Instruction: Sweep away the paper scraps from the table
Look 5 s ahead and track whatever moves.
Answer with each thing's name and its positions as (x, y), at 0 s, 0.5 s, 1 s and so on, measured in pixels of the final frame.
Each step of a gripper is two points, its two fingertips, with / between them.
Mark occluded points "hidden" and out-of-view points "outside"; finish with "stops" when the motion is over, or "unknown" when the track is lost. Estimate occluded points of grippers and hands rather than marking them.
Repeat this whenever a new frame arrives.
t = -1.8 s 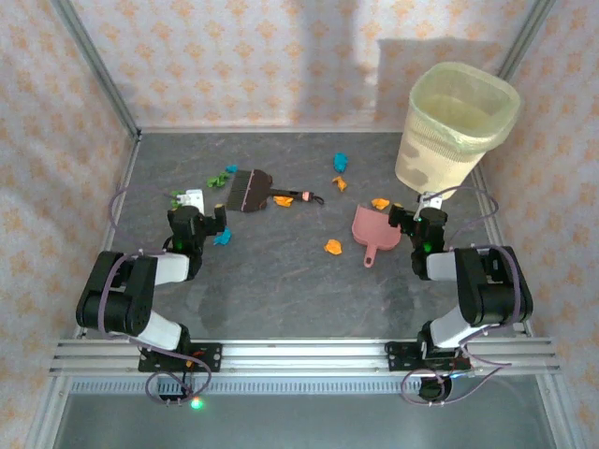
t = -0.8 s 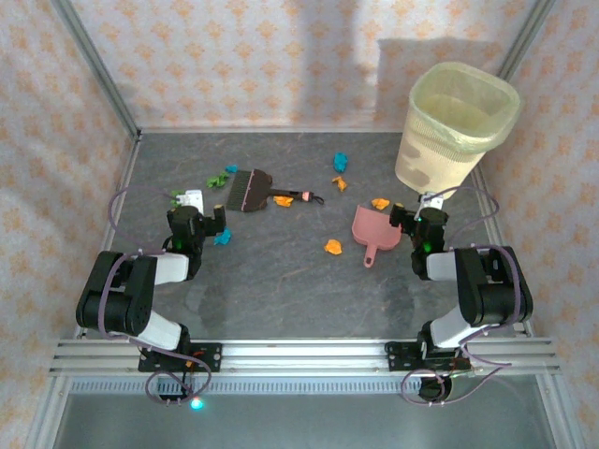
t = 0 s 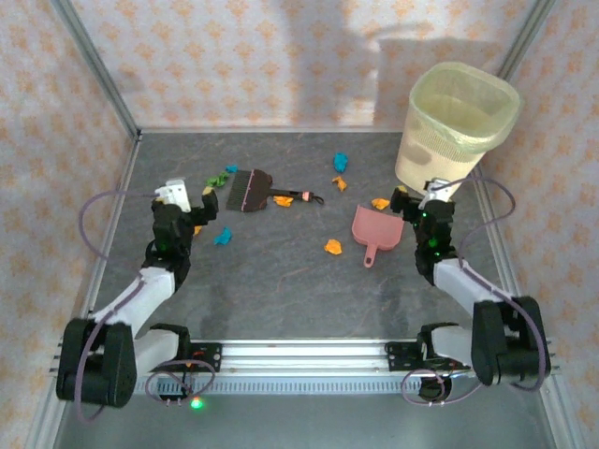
dark hand brush: (262, 192) (262, 192) (262, 192) (262, 192) (262, 192) (262, 192) (261, 186) (267, 181) (295, 185) (315, 188) (318, 190)
robot's left gripper: (171, 194)/(206, 189) (158, 210)/(182, 186) (176, 212)/(197, 187) (204, 206)/(226, 184) (211, 212)/(233, 189) (207, 239)/(233, 218) (203, 244)/(231, 226) stops
robot's right gripper: (403, 189)/(436, 196) (417, 185)/(442, 202) (370, 180)/(394, 191) (324, 193)/(346, 193) (308, 190)/(323, 189) (297, 195)/(314, 188) (295, 201)/(307, 193) (299, 206)/(306, 201) (309, 218)/(317, 217) (312, 225)/(319, 227) (301, 222)/(321, 230)

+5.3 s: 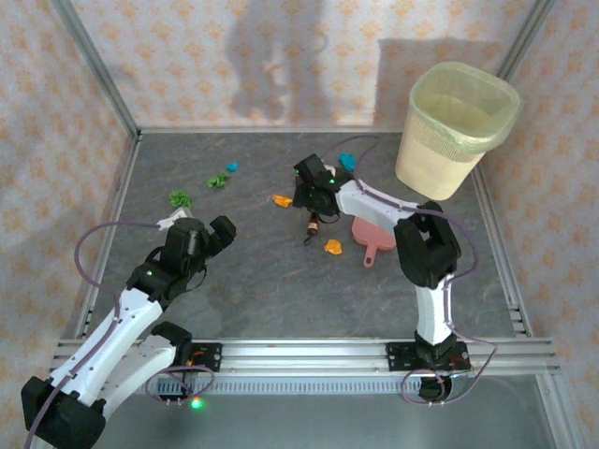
dark hand brush: (318, 190) (318, 190) (318, 190) (321, 187) (325, 183) (332, 184) (336, 186) (334, 190) (331, 195) (328, 192) (328, 187)
robot's left gripper: (200, 243)/(226, 224) (201, 245)/(227, 226) (205, 245)/(231, 226) (215, 235)/(241, 223) (270, 241)/(297, 250) (308, 246)/(337, 263) (300, 236)/(331, 252) (304, 231)/(330, 252) (310, 227)/(334, 248) (298, 226)/(326, 238) (300, 230)/(327, 233)
robot's right gripper: (302, 200)/(322, 205) (309, 200)/(325, 201) (313, 204)/(318, 204) (311, 204)/(316, 204) (323, 198)/(327, 201) (324, 205)/(327, 209) (329, 207)/(331, 211) (331, 210)/(335, 213) (330, 215)/(334, 217) (322, 213)/(326, 216) (320, 205)/(323, 208)

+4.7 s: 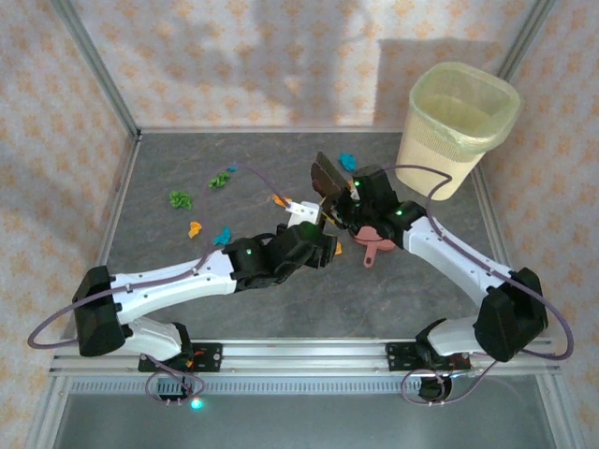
dark hand brush: (328, 189) (328, 186) (330, 185) (330, 185) (307, 181) (281, 180) (290, 197) (294, 203) (291, 204) (284, 201) (282, 199)
robot's left gripper: (301, 229)/(330, 237) (298, 233)/(324, 233) (304, 231)/(322, 230) (314, 232)/(323, 231) (294, 224)/(303, 224) (263, 220)/(272, 219) (271, 232)/(280, 231) (274, 233)/(283, 234) (268, 240)/(276, 241) (259, 240)/(268, 241) (258, 240)/(267, 241)
robot's right gripper: (321, 208)/(324, 211) (320, 202)/(322, 206) (322, 202)/(324, 206) (322, 202)/(324, 206) (329, 193)/(341, 207) (352, 202)/(371, 210) (351, 217)/(372, 220) (374, 221)/(396, 227) (365, 248)/(385, 251) (364, 262)/(383, 266) (368, 263)/(386, 269)

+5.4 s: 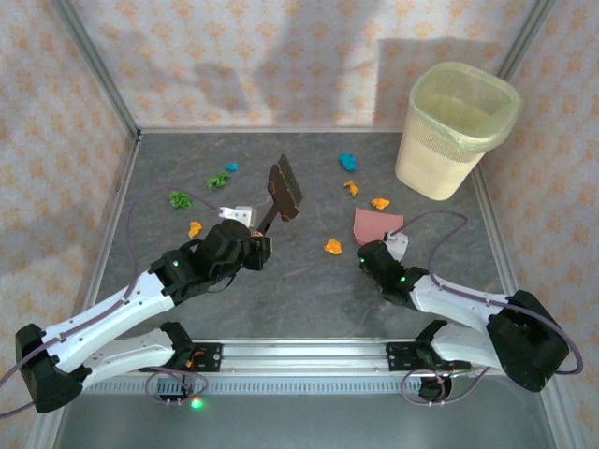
dark hand brush: (280, 198) (278, 198) (268, 192) (253, 184) (239, 175) (265, 191) (278, 204) (284, 203) (272, 190) (265, 180) (275, 190)
pink dustpan: (377, 234) (379, 232) (378, 225) (364, 217) (320, 210) (317, 218) (320, 219) (322, 223) (329, 219) (333, 217) (324, 220)
robot's left gripper: (258, 240)/(267, 241) (257, 240)/(266, 240) (254, 239)/(263, 240) (238, 234)/(247, 233) (222, 219)/(232, 219) (247, 215)/(256, 218) (250, 219)/(258, 224) (261, 214)/(268, 220) (251, 219)/(259, 224) (246, 211)/(256, 214) (258, 212)/(267, 216)
robot's right gripper: (371, 254)/(384, 259) (373, 254)/(382, 257) (375, 253)/(382, 255) (372, 239)/(378, 240) (335, 236)/(340, 234) (339, 243)/(344, 240) (341, 242)/(347, 239) (343, 247)/(347, 244) (348, 243)/(353, 240) (350, 241)/(355, 239) (343, 247)/(348, 244)

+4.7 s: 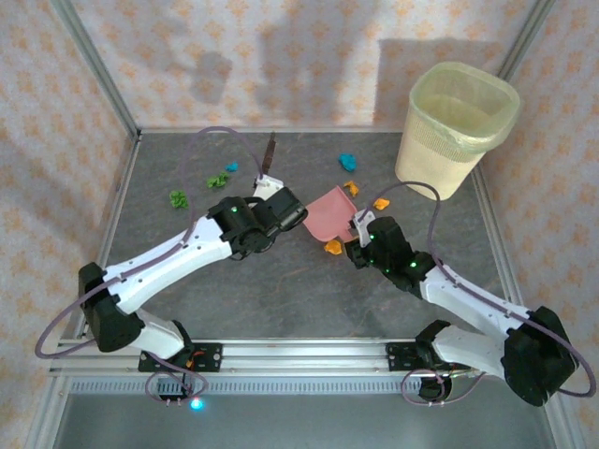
dark hand brush: (264, 178) (283, 198) (288, 205) (293, 188) (298, 171) (302, 192) (310, 207) (298, 197) (292, 173) (301, 197) (309, 217)
pink dustpan: (332, 217) (318, 223) (315, 226) (315, 225) (314, 224) (314, 224) (323, 224) (322, 220) (325, 215) (337, 233) (339, 253)
orange paper scrap: hidden hidden hidden hidden (306, 200) hidden (327, 215) (327, 213) (333, 206) (350, 225) (355, 244)
robot's left gripper: (249, 211)/(258, 214) (260, 215)/(268, 219) (267, 222)/(275, 227) (276, 232)/(285, 236) (275, 196)/(284, 201) (279, 205)/(287, 210) (285, 228)/(293, 234) (278, 225)/(286, 230) (258, 200)/(269, 204) (263, 211)/(272, 215) (282, 234)/(291, 239)
robot's right gripper: (349, 242)/(354, 240) (338, 243)/(343, 241) (334, 243)/(339, 241) (333, 244)/(338, 241) (333, 242)/(338, 239) (334, 242)/(339, 240) (337, 243)/(342, 241) (338, 243)/(343, 241) (347, 233)/(353, 231) (370, 244)/(375, 244) (358, 278)/(363, 277)

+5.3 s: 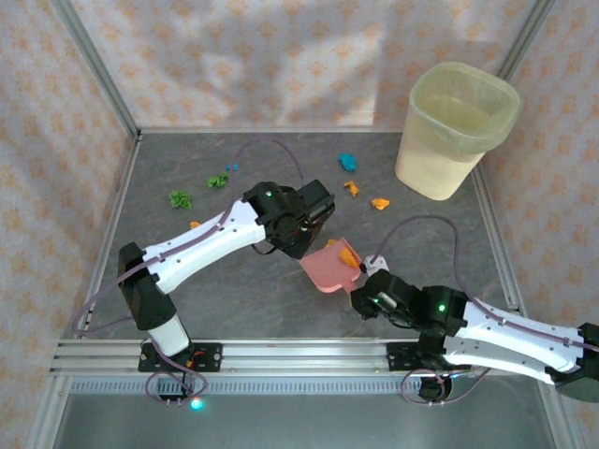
dark hand brush: (312, 224) (315, 231) (324, 242) (331, 248) (333, 230) (343, 223) (300, 201) (258, 180) (255, 181) (251, 182) (248, 182)
pink dustpan: (332, 268) (341, 280) (343, 274) (346, 268) (346, 267) (345, 261) (340, 235) (334, 210) (361, 159) (387, 108) (408, 67)
orange paper scrap: (348, 257) (356, 268) (358, 262) (361, 257) (361, 258) (360, 252) (352, 231) (344, 210) (368, 160) (391, 110) (410, 70)
orange paper scrap: (333, 247) (333, 247) (342, 253) (351, 259) (353, 261) (351, 255) (343, 234) (334, 212) (359, 162) (384, 111) (403, 70)
robot's left gripper: (288, 241)/(296, 246) (296, 244)/(303, 250) (303, 253)/(310, 259) (301, 269)/(309, 275) (303, 244)/(311, 249) (326, 247)/(334, 253) (305, 248)/(314, 253) (242, 228)/(252, 229) (243, 235)/(252, 235) (240, 234)/(249, 234) (238, 232)/(248, 232)
robot's right gripper: (354, 293)/(359, 291) (359, 303)/(365, 301) (360, 299)/(366, 298) (360, 294)/(366, 293) (359, 292)/(364, 292) (360, 290)/(366, 289) (362, 281)/(368, 280) (344, 239)/(351, 238) (353, 175)/(360, 176) (376, 129)/(382, 132) (408, 88)/(412, 93)

